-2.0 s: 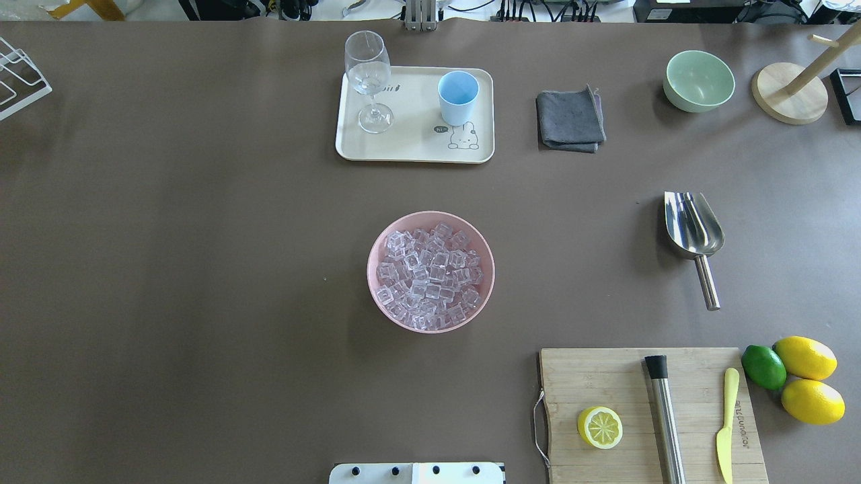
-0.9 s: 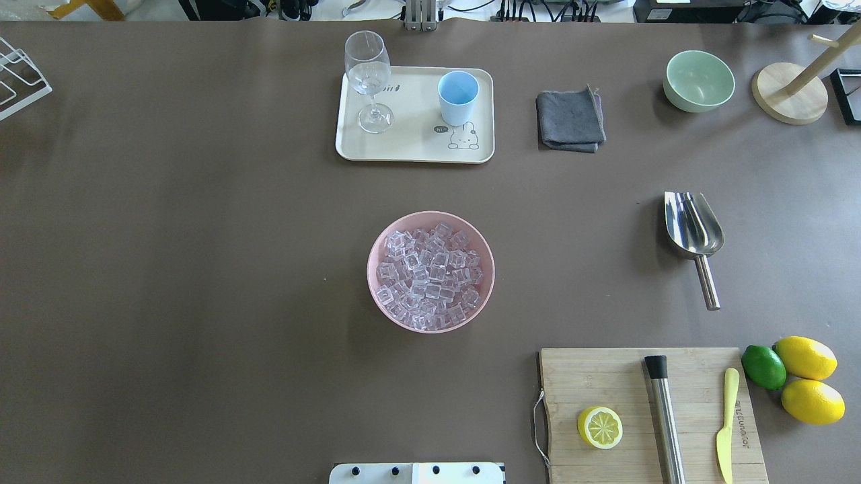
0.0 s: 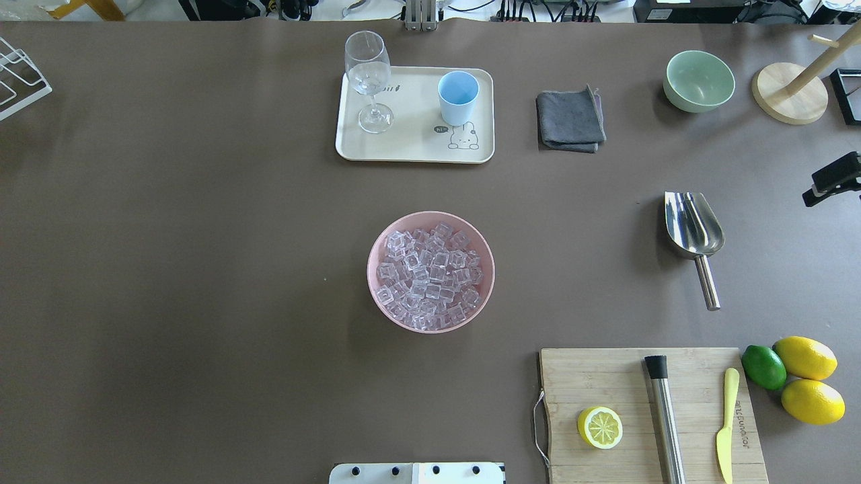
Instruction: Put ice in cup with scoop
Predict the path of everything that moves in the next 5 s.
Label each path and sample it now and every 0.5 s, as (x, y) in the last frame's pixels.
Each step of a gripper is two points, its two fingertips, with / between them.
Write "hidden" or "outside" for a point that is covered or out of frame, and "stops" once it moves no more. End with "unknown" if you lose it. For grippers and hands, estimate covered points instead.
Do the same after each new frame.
metal scoop: (696, 238) (696, 238) (696, 238) (696, 238) (696, 238) (693, 235) (679, 221) (665, 207) (652, 208) (640, 223) (628, 238)
robot's left gripper: outside (22, 198)/(50, 223) (134, 213)/(149, 246) (226, 230)/(237, 267) (293, 243)/(299, 287) (351, 267)/(359, 315) (359, 266)/(361, 314) (359, 246)/(355, 292) (364, 246)/(360, 292) stops
robot's right gripper: (806, 203)/(859, 203) (747, 240)/(797, 247) (706, 255)/(756, 260) (685, 266)/(734, 269) (677, 275)/(726, 278) (682, 280)/(710, 281) (697, 286)/(708, 286) (694, 264)/(706, 261) (668, 243)/(676, 236) (662, 227)/(666, 216) (679, 254)/(679, 240)

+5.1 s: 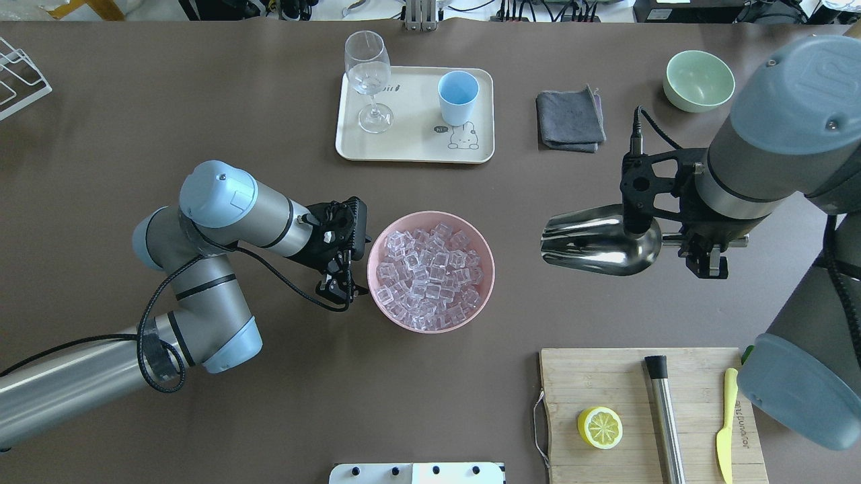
metal scoop: (626, 241) (584, 240) (542, 239) (523, 243) (509, 247) (494, 251) (502, 253) (511, 254) (511, 252) (511, 249) (502, 246)
robot's right gripper: (683, 255)/(682, 240) (650, 228)/(646, 215) (594, 227)/(590, 215) (583, 233)/(580, 221) (567, 244)/(565, 232) (551, 250)/(549, 239) (546, 253)/(544, 241) (569, 256)/(566, 244) (576, 251)/(573, 239) (571, 243)/(569, 231) (568, 241)/(566, 228)

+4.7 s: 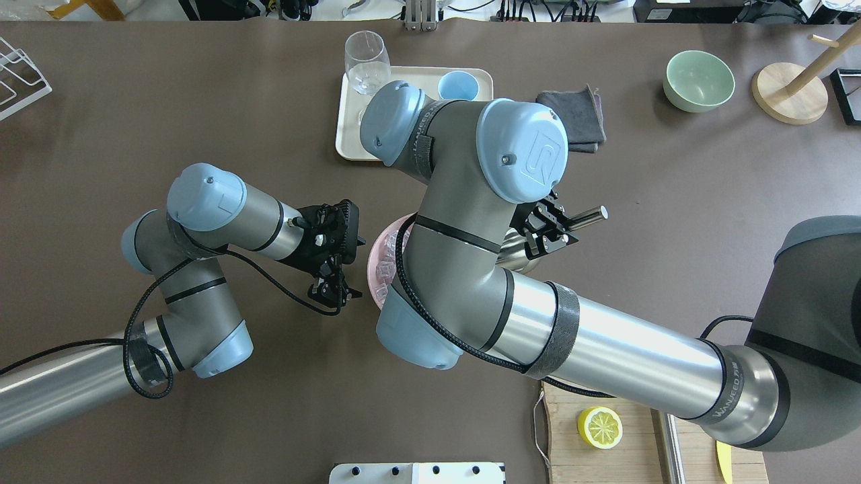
metal scoop: (510, 247) (497, 245) (490, 250) (483, 256) (481, 262) (494, 267) (496, 269) (491, 267) (484, 264) (479, 260) (476, 255)
clear ice cube: hidden hidden hidden hidden hidden (413, 242) (417, 237) (415, 234) (411, 233) (406, 230) (401, 227)
clear ice cube: hidden hidden hidden hidden hidden (436, 259) (435, 257) (433, 252) (430, 246) (429, 241) (429, 236)
robot's right gripper: (572, 242)/(570, 229) (561, 240)/(561, 227) (553, 248)/(552, 235) (547, 259)/(546, 247) (537, 263)/(537, 250) (552, 273)/(552, 260) (556, 278)/(557, 265) (542, 279)/(544, 267) (527, 279)/(530, 268) stops

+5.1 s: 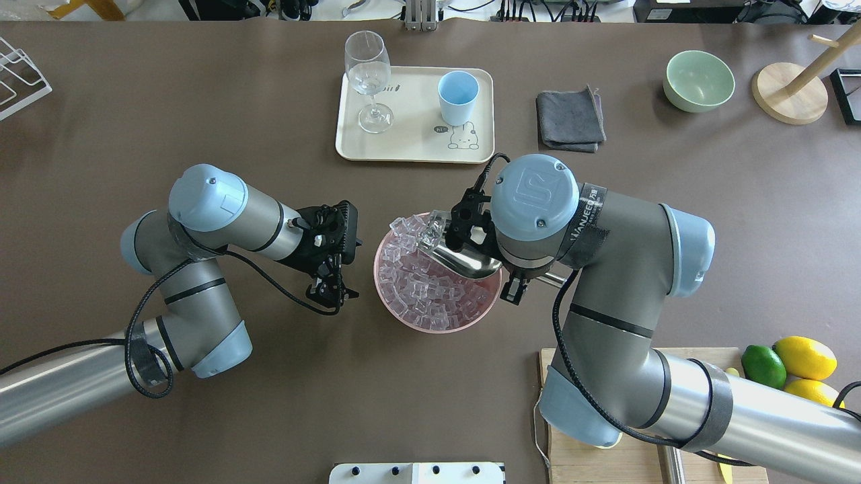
metal scoop: (475, 254) (474, 250) (473, 245) (483, 219) (501, 179) (522, 142) (544, 121) (538, 102) (527, 96) (522, 91) (519, 91)
clear ice cube: (400, 226) (392, 214) (384, 201) (378, 194) (374, 191) stops
clear ice cube: (429, 235) (427, 231) (426, 226) (448, 211) (488, 187) (527, 163) (546, 136) hidden hidden hidden hidden
robot's left gripper: (357, 249)/(353, 296) (357, 249)/(353, 296) (356, 249)/(353, 295) (356, 249)/(352, 296) (356, 249)/(352, 296) (350, 248)/(346, 295) (342, 244)/(339, 291) (320, 240)/(318, 288) (308, 231)/(307, 279) stops
robot's right gripper: (522, 279)/(527, 268) (516, 277)/(521, 266) (511, 276)/(516, 265) (521, 277)/(527, 266) (533, 233)/(542, 223) (553, 197)/(562, 188) (571, 173)/(580, 166) (561, 149)/(571, 143) (544, 134)/(554, 128) stops

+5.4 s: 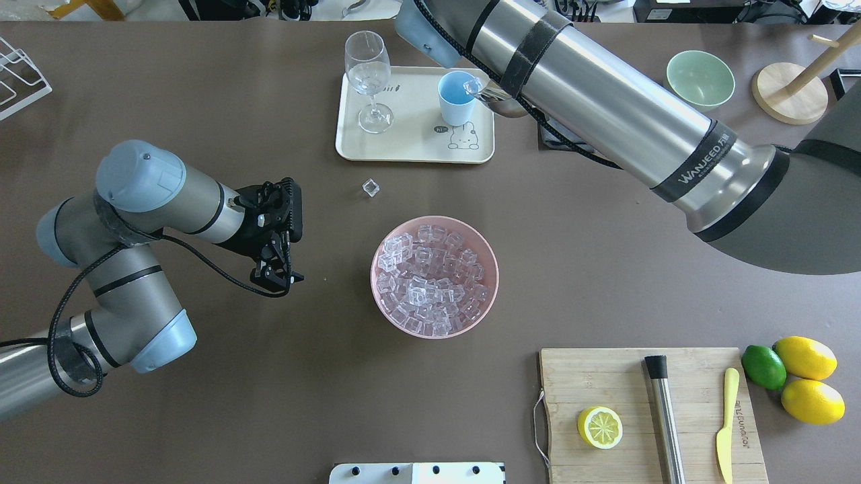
metal scoop: (518, 91) (509, 89) (540, 76) (618, 81) (699, 119) (719, 163) (711, 205) (705, 210) stops
robot's left gripper: (298, 232)/(298, 279) (293, 234)/(294, 280) (284, 226)/(286, 272) (208, 196)/(216, 241) (100, 171)/(121, 210) outside/(5, 195) outside outside outside stops
robot's right gripper: (544, 123)/(554, 116) (539, 114)/(550, 107) (566, 106)/(577, 99) (649, 119)/(661, 112) (727, 176)/(741, 172) (739, 218)/(753, 217) (710, 252)/(721, 252) (701, 261)/(712, 261) (689, 246)/(732, 244) (737, 187)/(793, 186) outside

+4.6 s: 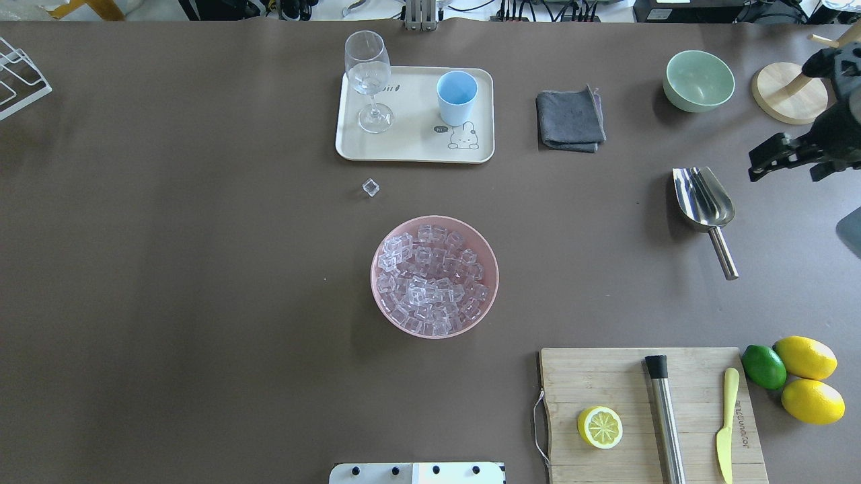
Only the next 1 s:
robot's right gripper: (749, 179)/(807, 178) outside outside

